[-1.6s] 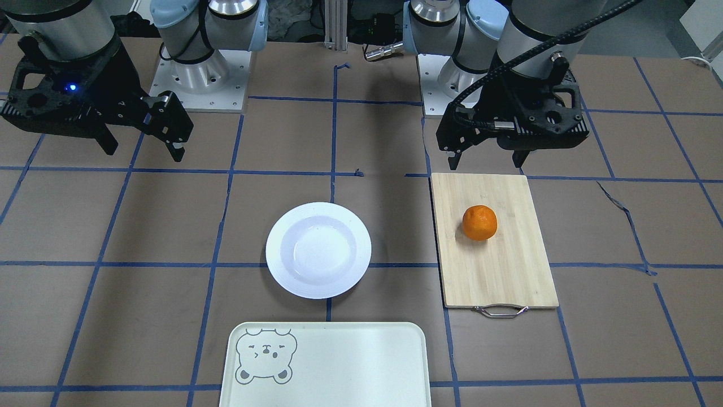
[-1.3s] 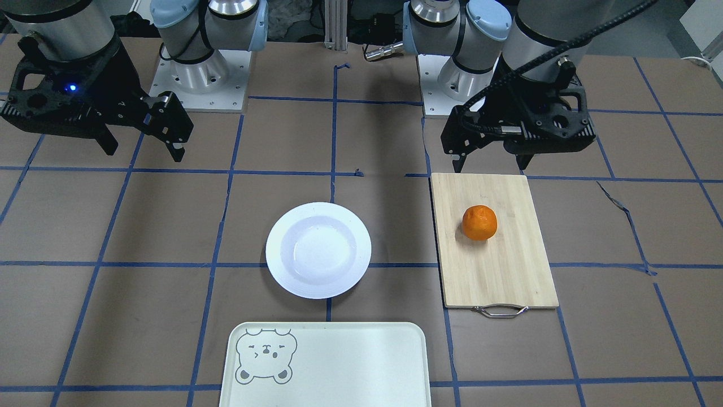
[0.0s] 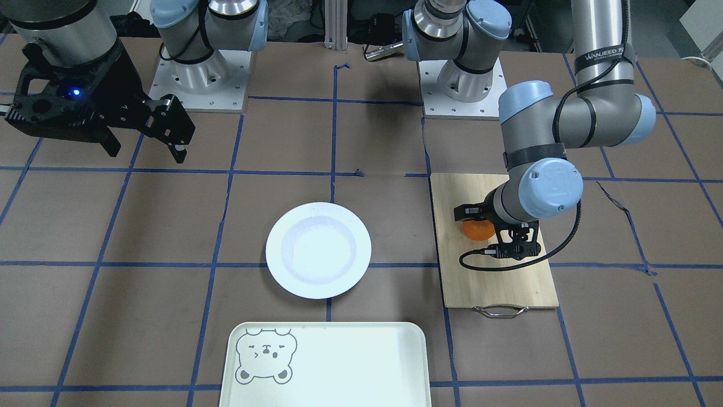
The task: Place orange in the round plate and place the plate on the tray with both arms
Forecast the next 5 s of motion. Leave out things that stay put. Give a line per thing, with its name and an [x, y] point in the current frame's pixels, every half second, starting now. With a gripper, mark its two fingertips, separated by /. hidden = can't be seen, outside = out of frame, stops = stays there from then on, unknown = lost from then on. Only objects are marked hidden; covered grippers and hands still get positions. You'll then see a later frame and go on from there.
orange: [479, 223] [479, 223] [476, 225] [422, 229] [338, 233] [317, 242] [309, 246] stops
robot's left gripper: [505, 212]/[465, 215] [496, 222]/[460, 223] [493, 226]/[462, 226] [441, 226]/[410, 228] [345, 236]/[313, 236] [329, 242]/[297, 242] [352, 236]/[311, 237] [431, 192]/[384, 191] [480, 140]/[429, 141] [495, 139]/[442, 140] [496, 147]/[442, 148]
robot's right gripper: [180, 158]/[120, 152] [180, 160]/[120, 153] [181, 160]/[121, 154] [182, 161]/[122, 155] [180, 163]/[120, 157] [179, 163]/[119, 157] [177, 162]/[117, 156] [184, 161]/[125, 157] [248, 204]/[203, 208] [252, 243]/[225, 246] [273, 235]/[251, 240]

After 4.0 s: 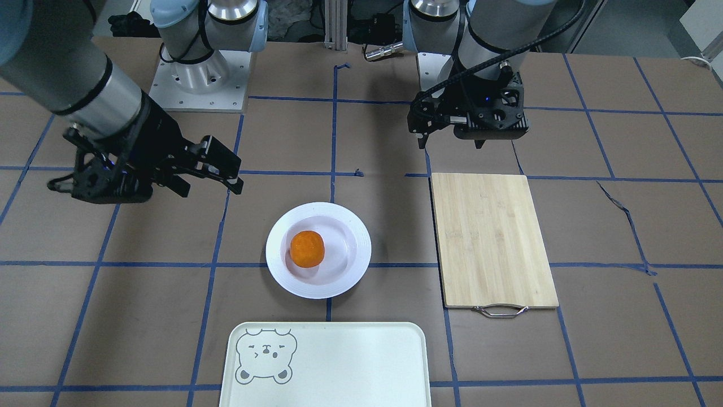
orange: [306, 249] [306, 249] [306, 249] [306, 249] [306, 249] [306, 249] [306, 249] [306, 249] [306, 249] [309, 248] [323, 248]
robot's left gripper: [478, 142]/[427, 142] [495, 139]/[442, 140] [496, 147]/[442, 147] stops
robot's right gripper: [245, 199]/[199, 202] [251, 243]/[223, 246] [272, 235]/[250, 240] [281, 235]/[261, 243] [285, 231]/[267, 239] [286, 232]/[272, 237] [287, 233]/[277, 237] [288, 234]/[278, 238] [291, 234]/[282, 237] stops

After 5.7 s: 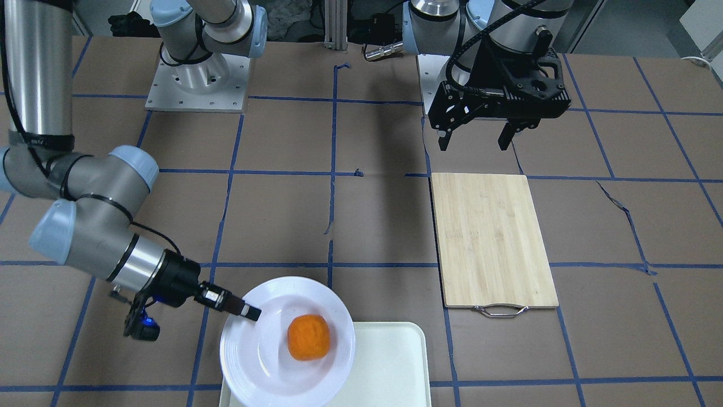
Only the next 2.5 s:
orange: [308, 337] [324, 359] [339, 382] stops
round white plate: [287, 343] [301, 361] [316, 379] [323, 383] stops
robot's right gripper: [261, 306]/[259, 305] [273, 367]/[271, 366] [288, 367]/[286, 365] [290, 366]/[287, 364] [287, 368]/[273, 359] [249, 363]/[216, 353]

